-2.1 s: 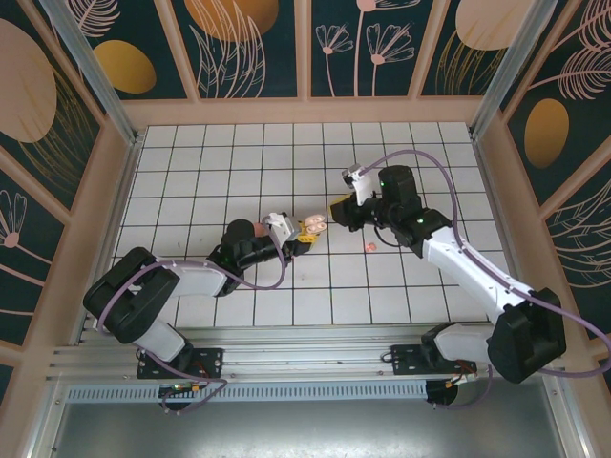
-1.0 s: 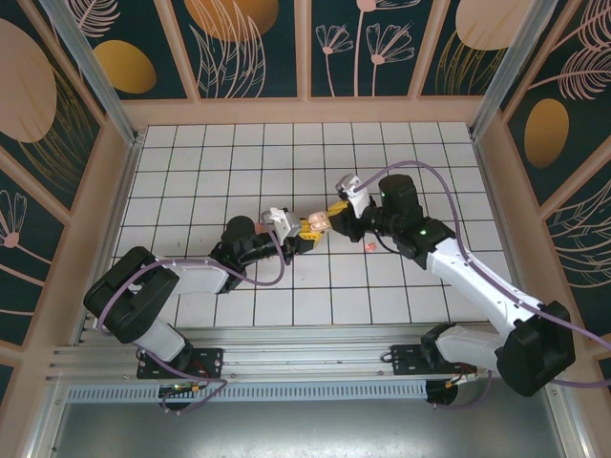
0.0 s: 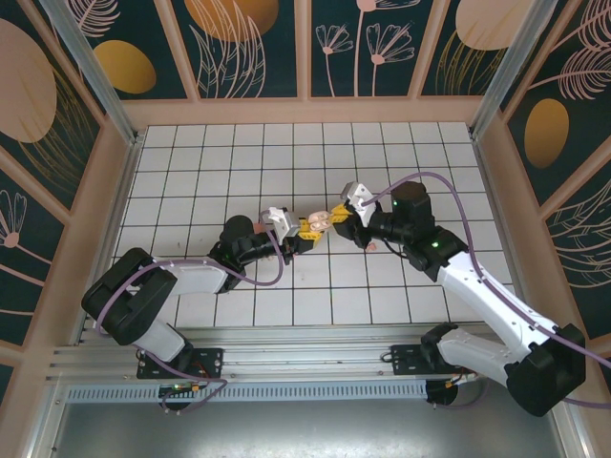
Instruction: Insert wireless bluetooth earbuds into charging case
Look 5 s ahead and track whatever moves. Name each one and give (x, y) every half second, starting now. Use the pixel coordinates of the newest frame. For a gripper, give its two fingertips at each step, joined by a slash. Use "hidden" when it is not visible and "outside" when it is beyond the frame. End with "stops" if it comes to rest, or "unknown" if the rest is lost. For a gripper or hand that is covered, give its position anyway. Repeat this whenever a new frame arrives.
robot's right gripper: (328, 219)/(331, 213) (326, 220)/(328, 215) (325, 220)/(327, 215) (324, 227)/(326, 219) (323, 234)/(326, 219) (329, 234)/(333, 216) (330, 233)/(333, 218) (327, 236)/(329, 222) (327, 236)/(329, 225) (327, 235)/(328, 228) (328, 234)/(330, 223)

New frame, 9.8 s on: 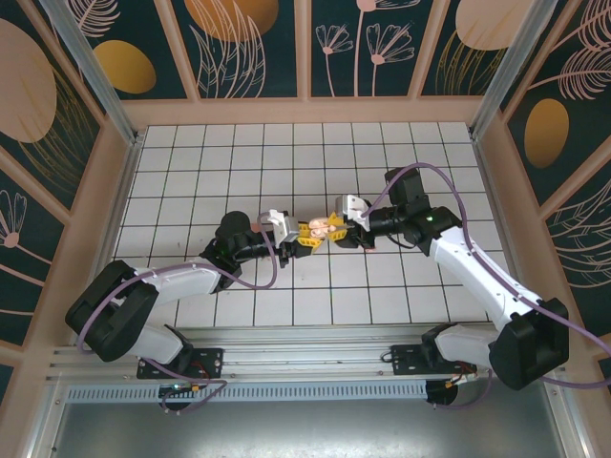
pink wireless earbud: (331, 228) (342, 238) (353, 247) (355, 249) (355, 249) (355, 249) hidden hidden hidden hidden hidden
robot's right gripper: (327, 236)/(326, 224) (332, 232)/(332, 217) (344, 217)/(352, 209) (354, 238)/(365, 238) (349, 245)/(360, 245) (349, 248)/(357, 248) (351, 246)/(355, 246) (350, 209)/(354, 207) (328, 212)/(331, 208) stops

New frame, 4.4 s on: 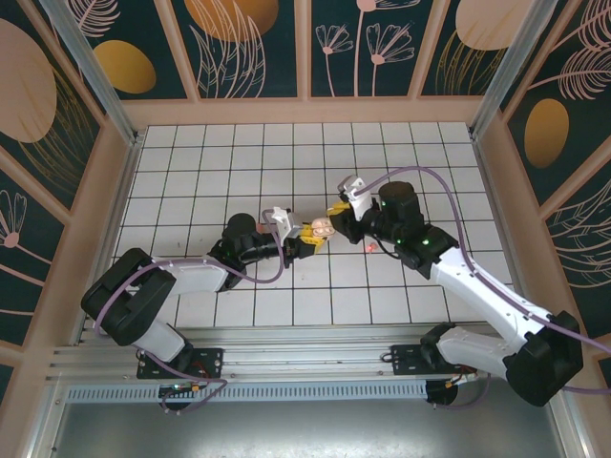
robot's right gripper: (327, 213)/(331, 209) (330, 212)/(333, 207) (328, 215)/(331, 211) (326, 217)/(330, 212) (325, 218)/(328, 214) (324, 223)/(327, 216) (320, 229)/(325, 221) (320, 234)/(327, 221) (325, 231)/(333, 216) (329, 217)/(335, 208) (324, 232)/(330, 227)

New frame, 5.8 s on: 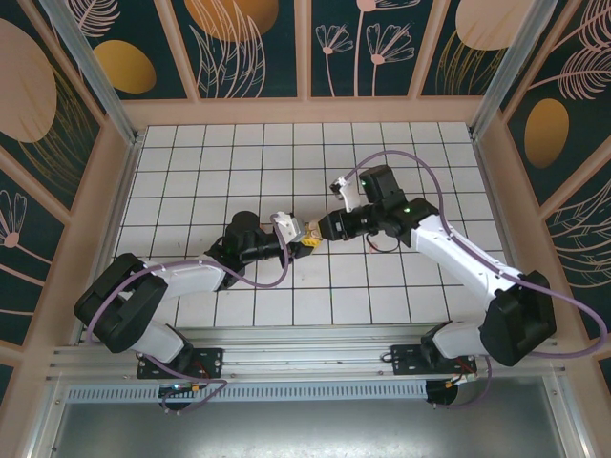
pink earbud charging case: (317, 229) (318, 229) (320, 227) (320, 222) (319, 218) (319, 215) (320, 215) (321, 215) (320, 215) (315, 221) (314, 225)
robot's left gripper: (318, 233)/(320, 238) (318, 235)/(320, 240) (321, 231)/(323, 236) (323, 228)/(324, 233) (324, 224)/(325, 229) (324, 222)/(325, 226) (324, 222)/(326, 226) (324, 223)/(325, 227) (320, 220)/(322, 225) (314, 227)/(317, 232) (312, 233)/(315, 237)
robot's right gripper: (316, 230)/(324, 226) (316, 232)/(323, 229) (324, 222)/(328, 220) (326, 213)/(331, 208) (324, 212)/(328, 206) (324, 213)/(328, 207) (323, 221)/(327, 213) (326, 221)/(332, 213) (340, 214)/(347, 208) (358, 231)/(369, 228) (360, 231)/(369, 223)

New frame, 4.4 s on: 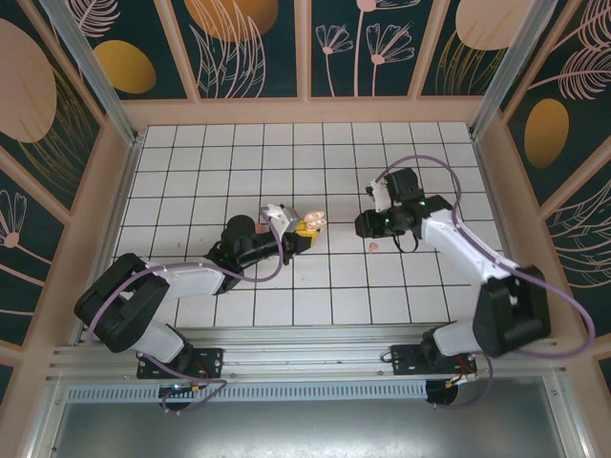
robot's left gripper: (315, 226)/(317, 230) (312, 233)/(315, 237) (312, 234)/(315, 238) (313, 233)/(315, 237) (315, 233)/(317, 236) (319, 228)/(321, 232) (325, 223)/(328, 228) (326, 221)/(328, 226) (326, 221)/(328, 226) stops
robot's right gripper: (357, 228)/(367, 226) (360, 233)/(370, 224) (359, 239)/(367, 230) (362, 236)/(367, 231) (364, 230)/(367, 228) (351, 199)/(353, 197) (337, 214)/(339, 211) (333, 214)/(335, 211) (332, 211)/(334, 209) stops

